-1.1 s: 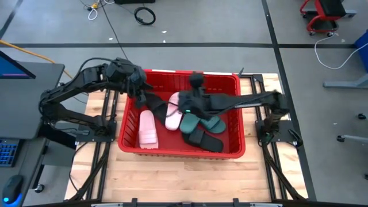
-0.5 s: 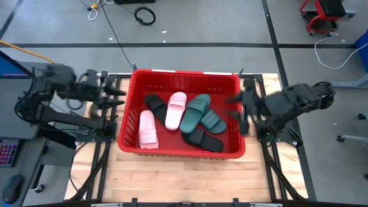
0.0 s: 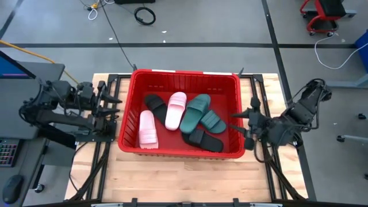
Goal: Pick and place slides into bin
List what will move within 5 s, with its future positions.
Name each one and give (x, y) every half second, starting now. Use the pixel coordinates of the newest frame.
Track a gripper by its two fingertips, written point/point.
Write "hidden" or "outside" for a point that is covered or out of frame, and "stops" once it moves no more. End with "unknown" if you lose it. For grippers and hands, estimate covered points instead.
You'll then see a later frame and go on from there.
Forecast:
robot's left gripper: (122, 102)/(120, 110) (118, 104)/(117, 111) (116, 107)/(114, 115) (117, 108)/(115, 115) (110, 111)/(107, 118) stops
robot's right gripper: (228, 125)/(229, 115) (240, 120)/(242, 112) (246, 154)/(241, 145) (248, 154)/(243, 145) (259, 157)/(252, 149) (248, 141)/(245, 133) (245, 142)/(242, 134) (244, 147)/(240, 139) (245, 148)/(241, 140) (252, 159)/(245, 152) (247, 157)/(242, 149)

